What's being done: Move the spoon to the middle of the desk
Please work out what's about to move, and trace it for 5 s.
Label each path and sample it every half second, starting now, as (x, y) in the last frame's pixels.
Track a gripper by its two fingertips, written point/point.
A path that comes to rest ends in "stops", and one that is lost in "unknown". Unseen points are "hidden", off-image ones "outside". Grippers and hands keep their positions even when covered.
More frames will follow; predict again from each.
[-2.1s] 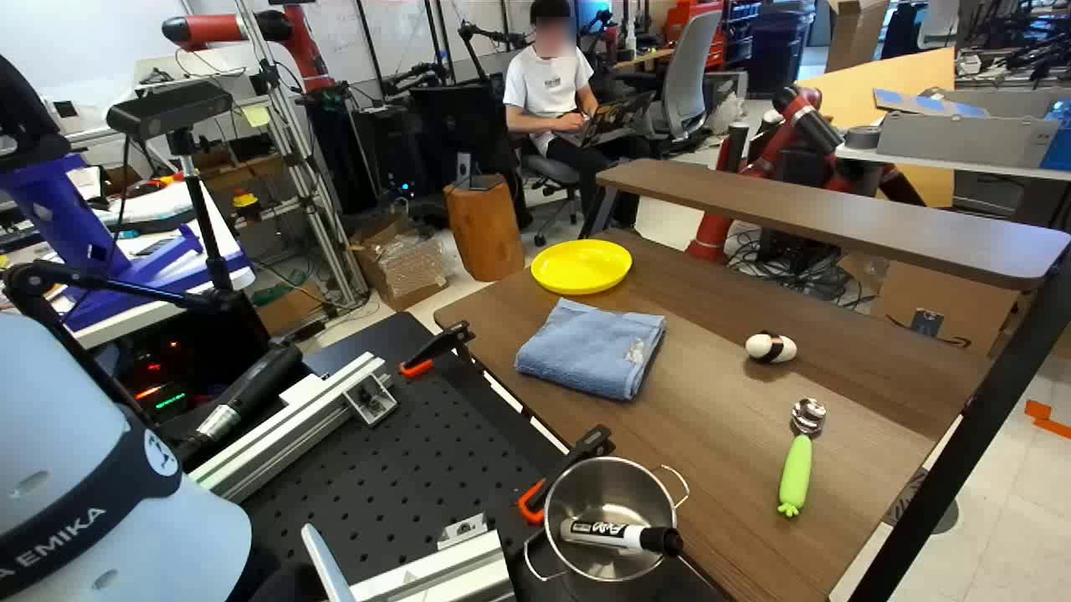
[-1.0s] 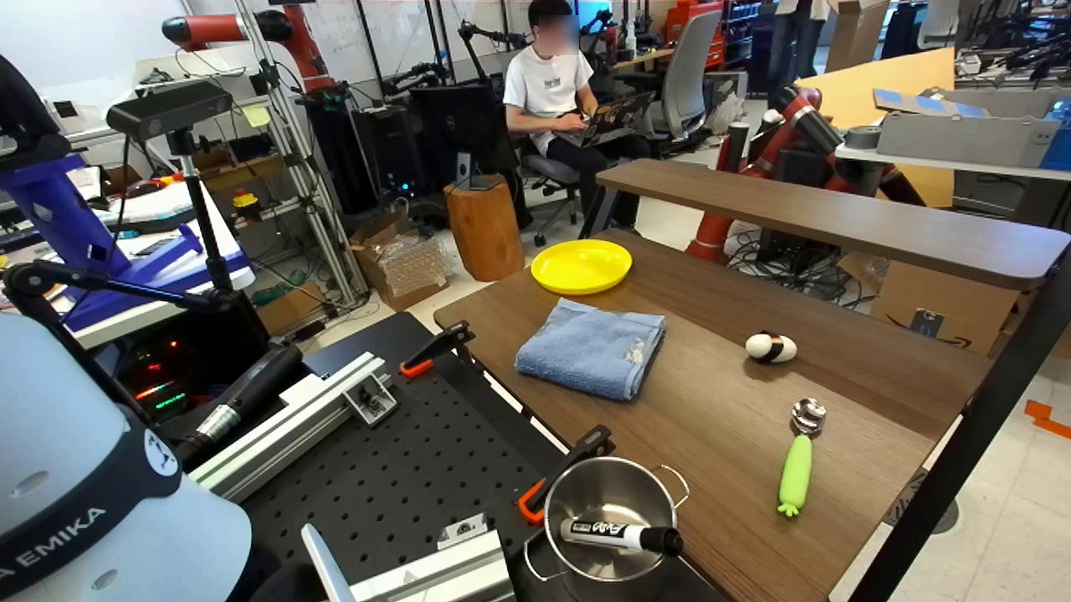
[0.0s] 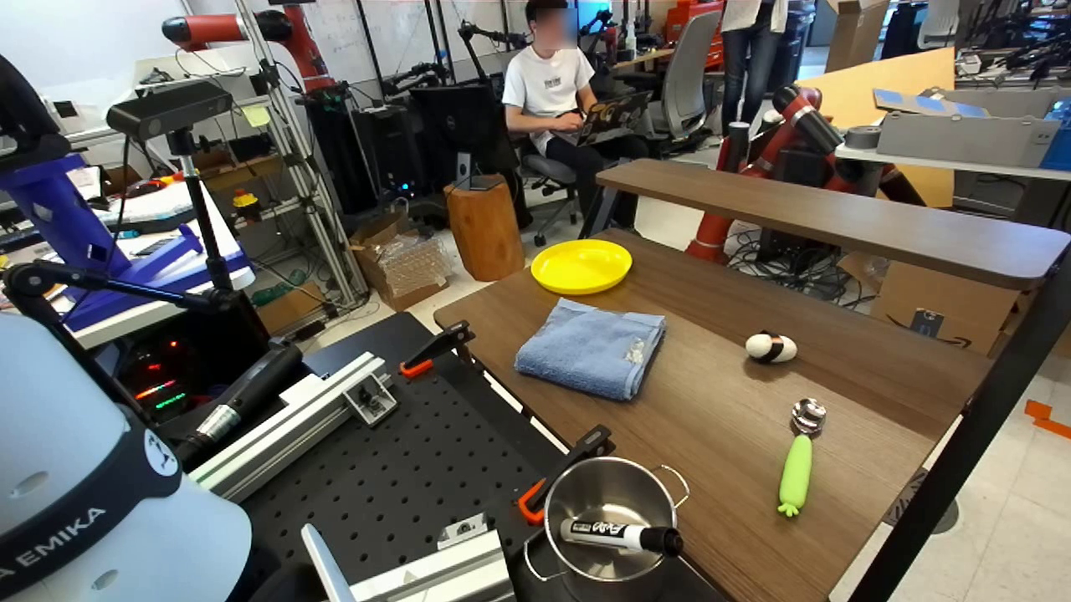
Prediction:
gripper: outside (754, 6)/(643, 4) (849, 169)/(731, 144) (898, 301)/(778, 260) (909, 407)/(792, 353) (905, 472)/(793, 416) (898, 502)/(792, 452) (879, 488)/(778, 448) (853, 479)/(783, 452) (839, 470)/(819, 463) (827, 458)/(826, 458)

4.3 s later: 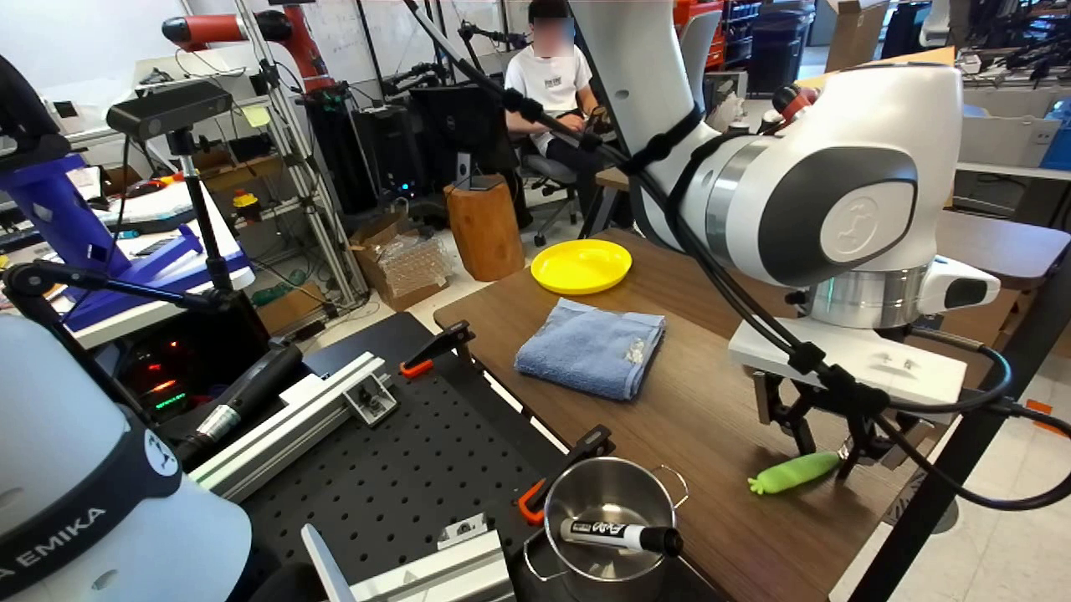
green-handled spoon: (808, 467) (814, 461) (820, 455) (825, 454) (832, 463) (838, 472) (840, 475) (834, 474) (821, 438) (805, 384) (788, 331)
gripper: (847, 475)/(806, 459) (835, 468)/(821, 463) (839, 446)/(839, 446) (849, 435)/(836, 430) (863, 444)/(796, 420) (916, 485)/(807, 440) (902, 510)/(795, 460) (858, 494)/(802, 468) (851, 481)/(824, 470) (859, 447)/(831, 437) (803, 343)/(779, 339)

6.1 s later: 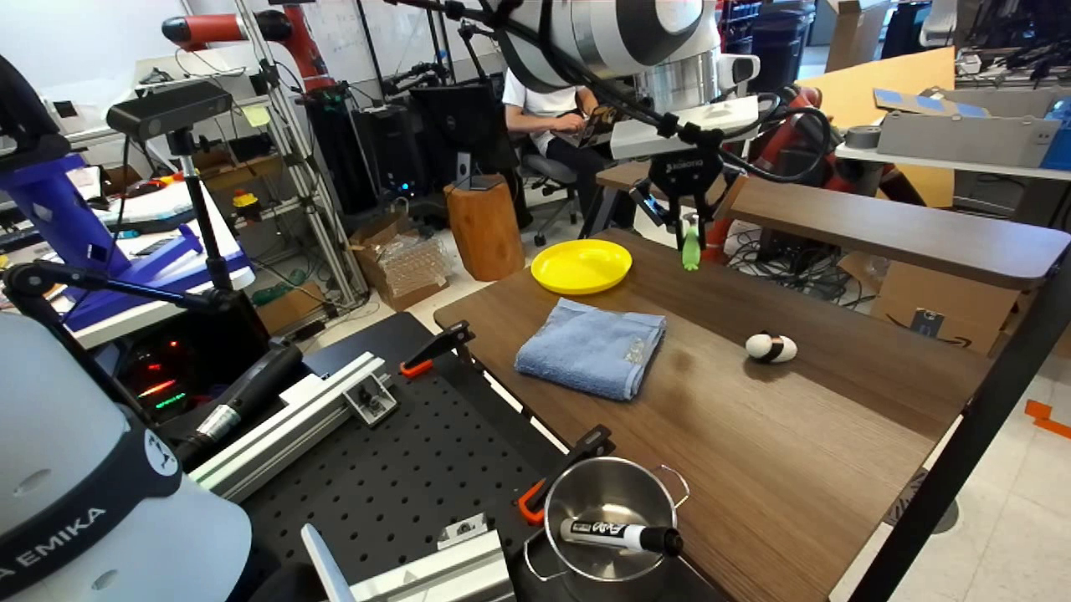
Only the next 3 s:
green-handled spoon: (691, 242) (709, 277) (705, 299) (708, 310) stops
gripper: (702, 245)/(684, 247) (721, 280)/(704, 282) (716, 304)/(700, 306) (720, 313)/(702, 314) (741, 305)/(687, 309) (749, 284)/(683, 290) (738, 269)/(670, 275)

